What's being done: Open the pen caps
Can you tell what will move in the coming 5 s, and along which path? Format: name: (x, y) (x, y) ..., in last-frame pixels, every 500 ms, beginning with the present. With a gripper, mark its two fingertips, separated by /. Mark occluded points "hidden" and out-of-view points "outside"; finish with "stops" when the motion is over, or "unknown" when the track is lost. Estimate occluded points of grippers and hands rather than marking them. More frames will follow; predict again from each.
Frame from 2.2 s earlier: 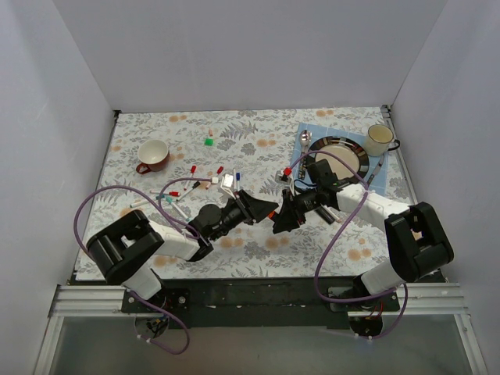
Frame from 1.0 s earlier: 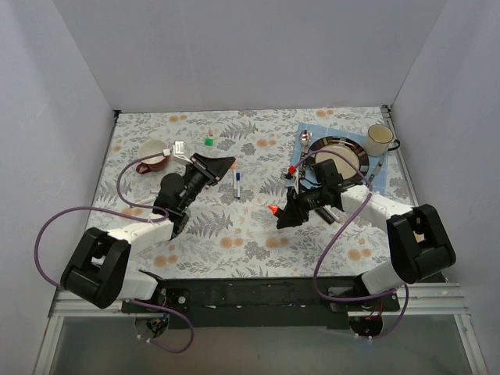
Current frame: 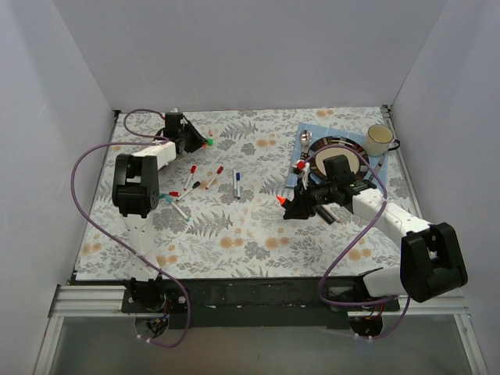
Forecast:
black highlighter with orange tip: (287, 205) (292, 203) (301, 204) (314, 210) (317, 213) stops
orange highlighter cap: (204, 145) (208, 149) (212, 153) (212, 153) (212, 153) (212, 153) (212, 153) hidden hidden hidden hidden
robot's left gripper: (204, 144)/(206, 142) (200, 148)/(207, 143) (191, 142)/(206, 131) (182, 148)/(201, 140) (191, 183)/(206, 173) (204, 193)/(224, 184) (209, 165)/(225, 165) (214, 168)/(225, 171) (214, 167)/(222, 170) (219, 169)/(222, 170) (215, 175)/(218, 175)
robot's right gripper: (283, 216)/(284, 213) (285, 214)/(287, 211) (300, 212)/(303, 209) (313, 214)/(316, 211) (313, 215)/(318, 211) (313, 215)/(319, 210) (308, 209)/(312, 203) (305, 211)/(310, 204) stops

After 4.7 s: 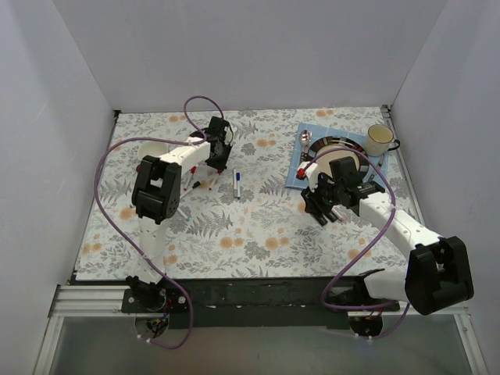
white pen with red tip: (215, 180) (211, 186) (227, 213) (253, 219) (277, 218) (286, 216) (287, 215) (283, 204) (282, 198) (286, 215) (291, 213)
red pen cap: (220, 170) hidden (227, 202) (249, 204) (274, 203) (282, 203) (282, 202) (279, 191) (276, 185) (277, 201) (281, 200)
robot's left gripper: (219, 169)/(222, 170) (212, 163)/(215, 164) (223, 195)/(225, 194) (246, 200)/(248, 199) (272, 197)/(273, 197) (282, 196)/(283, 196) (280, 193)/(282, 194) (276, 182)/(278, 182) (270, 174)/(271, 174) (222, 129)/(224, 128) (265, 179)/(270, 179)
robot's right gripper: (305, 210)/(310, 203) (301, 211)/(305, 204) (282, 209)/(283, 198) (277, 218)/(278, 207) (275, 217)/(276, 210) (274, 214)/(275, 212) (275, 212)/(275, 212) (273, 201)/(273, 201) (272, 194)/(272, 194) (274, 215)/(274, 215) (278, 213)/(278, 213)

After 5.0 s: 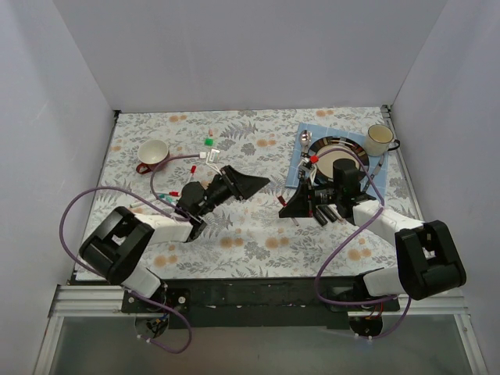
white pen with red tip: (291, 213) (291, 213) (291, 212) (293, 211) (294, 210) hidden hidden hidden hidden hidden (334, 209)
red pen cap: (281, 200) (283, 200) (284, 200) (285, 197) (286, 195) (264, 172) (230, 143) (206, 143) (206, 150) stops
robot's left gripper: (263, 177)/(268, 177) (279, 197)/(284, 196) (285, 198)/(289, 198) (290, 196)/(291, 196) (288, 190)/(289, 190) (278, 182)/(279, 183) (229, 139)/(230, 138) (206, 143)/(207, 141) (202, 151)/(207, 147) (196, 144)/(207, 135) (190, 151)/(207, 142)
robot's right gripper: (278, 213)/(278, 213) (278, 212)/(278, 212) (279, 212)/(279, 212) (280, 211)/(280, 211) (280, 214)/(280, 211) (276, 207)/(276, 207) (280, 212)/(280, 211) (282, 210)/(282, 209) (283, 208)/(283, 208) (292, 198)/(292, 197) (315, 202)/(315, 201)

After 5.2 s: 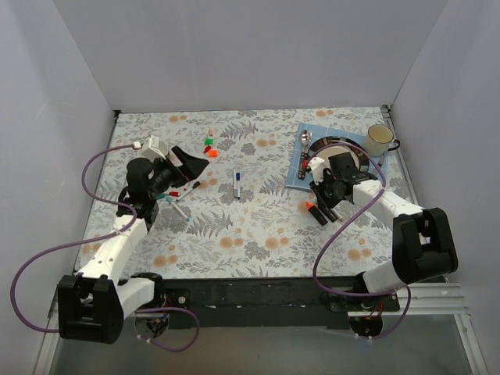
white pen with blue tip: (238, 187) (238, 187) (238, 187) (238, 187) (238, 187) (238, 187) (237, 187) (238, 193) (254, 202) (282, 209) (292, 211)
blue pen cap: (238, 177) (238, 177) (238, 177) (238, 177) (238, 177) (238, 177) (238, 177) (239, 182) (255, 191) (280, 198) (289, 199)
white pen with grey cap: (234, 183) (234, 183) (234, 183) (234, 183) (234, 183) (227, 183) (207, 185) hidden hidden (198, 186) (198, 186)
robot's left gripper: (191, 169)/(207, 160) (195, 178)/(211, 169) (206, 186)/(223, 179) (225, 183)/(238, 180) (231, 169)/(237, 169) (234, 174)/(240, 174) (235, 174)/(241, 174) (238, 175)/(240, 175) (256, 184)/(257, 183) (285, 193)/(287, 193) (287, 191)/(290, 190)
robot's right gripper: (320, 204)/(321, 203) (322, 207)/(323, 206) (321, 208)/(324, 206) (318, 204)/(321, 201) (317, 204)/(319, 202) (316, 204)/(319, 201) (316, 204)/(318, 202) (313, 205)/(315, 202) (289, 218)/(294, 207) (283, 219)/(286, 212) (284, 216)/(284, 216)

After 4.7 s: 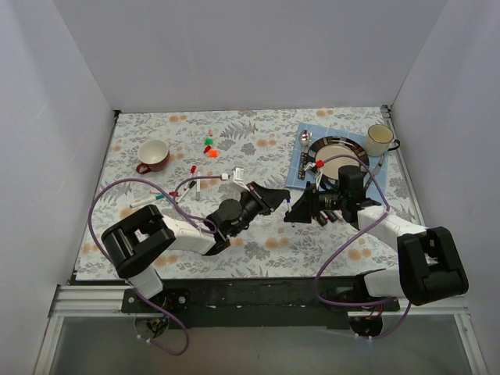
white pen with blue tip: (291, 212) (292, 211) (294, 211) (292, 208) hidden hidden hidden hidden (309, 205) hidden hidden
blue pen cap: (288, 200) (290, 199) (291, 198) (289, 195) hidden hidden hidden (209, 159) stops
robot's left gripper: (287, 191)/(288, 190) (289, 191)/(296, 190) (293, 191)/(296, 190) (291, 191)/(293, 191) (251, 133)/(253, 132) (222, 143)/(224, 141) (209, 150)/(211, 148) (202, 154)/(209, 150) (196, 148)/(212, 140) (186, 148)/(207, 137) (187, 178)/(208, 168)
robot's right gripper: (283, 218)/(285, 213) (284, 216)/(284, 216) (286, 215)/(286, 215) (286, 216)/(286, 216) (285, 216)/(285, 216) (287, 218)/(287, 218) (288, 217)/(288, 217) (289, 216)/(289, 216) (305, 212)/(305, 212) (315, 214)/(315, 214) (335, 205)/(335, 205)

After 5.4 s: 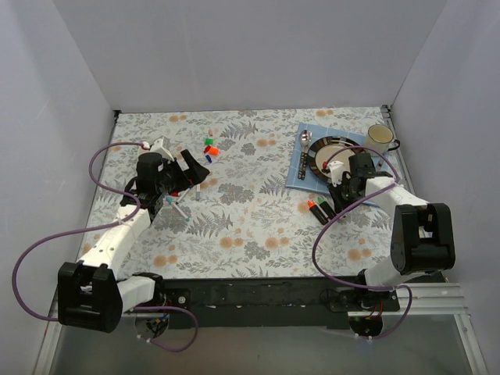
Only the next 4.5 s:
white pen with grey cap: (198, 186) (198, 186) (198, 186) (198, 186) (198, 186) hidden hidden (262, 216) (271, 233) (278, 243)
robot's left gripper: (187, 180)/(208, 171) (188, 183)/(209, 174) (193, 188)/(214, 182) (196, 182)/(208, 181) (195, 193)/(205, 192) (195, 196)/(202, 195) (200, 196)/(203, 196) (240, 216)/(243, 215) (262, 249)/(264, 249) (272, 254)/(273, 254)
robot's right gripper: (336, 211)/(338, 210) (337, 212)/(341, 209) (332, 203)/(336, 199) (328, 201)/(332, 197) (327, 201)/(331, 197) (326, 200)/(330, 196) (325, 200)/(329, 196) (303, 222)/(304, 211) (287, 247)/(280, 230) (282, 252)/(275, 241)

